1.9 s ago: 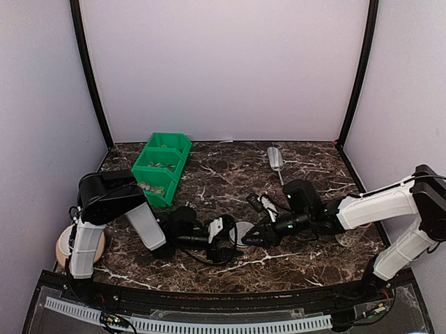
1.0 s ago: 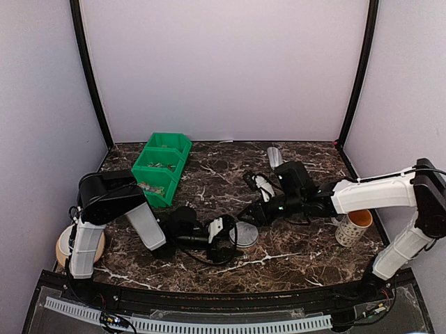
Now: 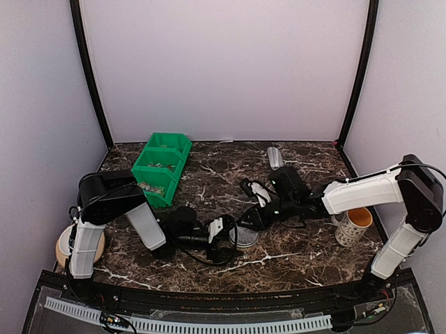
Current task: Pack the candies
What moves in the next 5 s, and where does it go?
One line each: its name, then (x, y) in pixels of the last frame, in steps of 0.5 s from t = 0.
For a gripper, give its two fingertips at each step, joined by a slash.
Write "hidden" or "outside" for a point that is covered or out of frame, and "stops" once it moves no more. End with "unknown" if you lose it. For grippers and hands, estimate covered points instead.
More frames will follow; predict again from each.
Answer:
robot's right gripper: (238, 224)/(244, 220) (243, 224)/(248, 221) (251, 228)/(254, 226) (254, 230)/(256, 229) (256, 238)/(259, 237) (255, 237)/(260, 233) (244, 213)/(249, 211) (239, 217)/(244, 215) (240, 217)/(244, 215) (241, 217)/(245, 215) (244, 219)/(249, 217)

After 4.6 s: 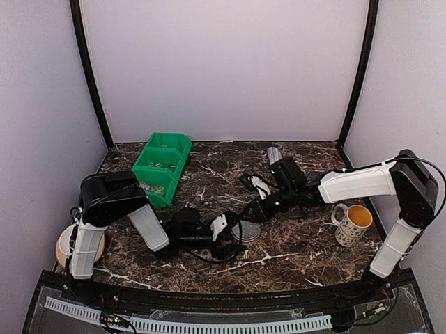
robot's right gripper: (241, 217)/(245, 215) (245, 219)/(249, 217) (251, 220)/(253, 219) (256, 226)/(258, 225) (257, 243)/(259, 241) (256, 231)/(267, 215) (253, 241)/(257, 214) (249, 241)/(251, 215) (246, 242)/(248, 219) (245, 241)/(248, 219) (243, 240)/(250, 218)

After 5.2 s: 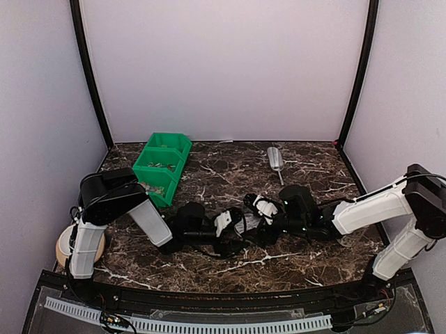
round silver lid: (248, 223) (248, 219) (249, 220) (249, 222) (249, 225) (250, 228) (251, 232) (252, 235) (252, 234) (252, 233) (253, 229)
clear candy jar: (247, 232) (247, 228) (248, 229) (248, 230) (249, 232) (249, 235) (250, 239) (250, 241) (250, 240) (251, 240) (252, 236)
robot's left gripper: (240, 226)/(246, 245) (239, 222)/(247, 240) (240, 222)/(248, 240) (240, 221)/(248, 239) (239, 224)/(246, 242) (244, 231)/(245, 251) (246, 236)/(245, 256) (246, 237)/(245, 256) (247, 236)/(245, 256) (248, 236)/(246, 255) (248, 233)/(248, 252)
robot's right gripper: (242, 236)/(253, 216) (238, 230)/(255, 212) (241, 234)/(258, 214) (240, 245)/(255, 222) (252, 245)/(266, 220) (250, 246)/(258, 218) (253, 247)/(253, 218) (252, 251)/(250, 223) (251, 246)/(251, 218) stops

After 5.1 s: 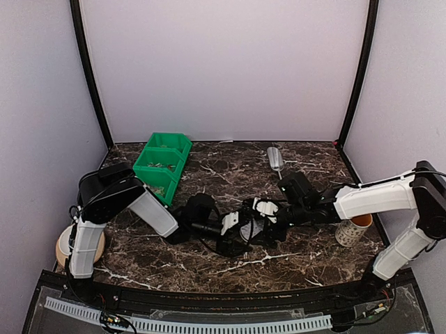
round silver lid: (254, 228) (256, 219) (256, 218) (254, 216) (252, 214) (245, 226) (239, 239) (244, 239) (247, 239) stops
clear candy jar: (252, 235) (255, 227) (254, 226) (253, 224) (251, 222) (244, 233) (239, 246) (243, 246) (246, 246) stops
robot's left gripper: (248, 231)/(248, 251) (247, 223)/(253, 240) (246, 221)/(253, 239) (246, 221)/(253, 239) (241, 217)/(249, 233) (234, 230)/(240, 248) (232, 240)/(235, 260) (239, 240)/(241, 260) (241, 239)/(242, 259) (244, 238)/(244, 260) (244, 237)/(245, 259)
robot's right gripper: (250, 243)/(255, 220) (250, 231)/(263, 212) (249, 230)/(263, 211) (250, 231)/(265, 212) (253, 244)/(266, 223) (258, 230)/(269, 203) (254, 250)/(252, 221) (252, 249)/(248, 220) (250, 251)/(246, 222) (250, 253)/(247, 225) (250, 253)/(248, 225)

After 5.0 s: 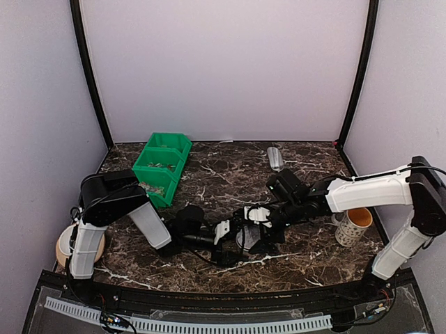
round silver lid: (250, 237) (251, 235) (252, 234) (252, 232) (252, 231) (252, 226) (252, 219) (252, 219) (252, 224) (252, 236) (252, 239)
clear candy jar: (249, 244) (249, 243) (250, 241) (250, 240) (250, 239) (251, 235) (251, 229) (251, 228) (251, 232) (251, 242) (250, 244)
robot's left gripper: (244, 237)/(245, 259) (244, 235)/(246, 257) (244, 234)/(247, 254) (244, 233)/(247, 253) (244, 231)/(248, 251) (243, 227)/(249, 247) (242, 222)/(250, 240) (242, 221)/(251, 239) (242, 227)/(248, 247) (245, 239)/(245, 260) (245, 241)/(244, 261)
robot's right gripper: (250, 253)/(248, 225) (247, 249)/(247, 225) (246, 247)/(248, 223) (249, 245)/(253, 220) (249, 243)/(253, 220) (248, 238)/(255, 217) (243, 229)/(258, 212) (244, 230)/(262, 211) (257, 241)/(267, 214) (259, 250)/(261, 223) (252, 250)/(251, 222)

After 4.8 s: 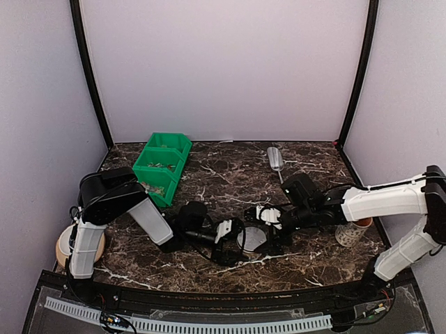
round silver lid: (252, 239) (252, 239) (252, 239) (252, 235) (252, 228) (251, 223) (251, 224) (251, 236) stops
clear candy jar: (250, 244) (250, 244) (250, 244) (251, 241) (251, 236) (251, 230) (250, 232) (250, 242) stops
robot's left gripper: (245, 240)/(244, 261) (245, 241)/(244, 261) (246, 240)/(245, 261) (246, 236)/(246, 257) (244, 225)/(250, 244) (241, 220)/(250, 238) (242, 226)/(246, 246) (246, 238)/(244, 259) stops
robot's right gripper: (255, 251)/(255, 223) (251, 253)/(249, 225) (249, 251)/(248, 227) (249, 248)/(251, 224) (245, 233)/(257, 213) (244, 227)/(262, 208) (256, 237)/(265, 210) (256, 251)/(256, 223) (252, 253)/(249, 225) stops

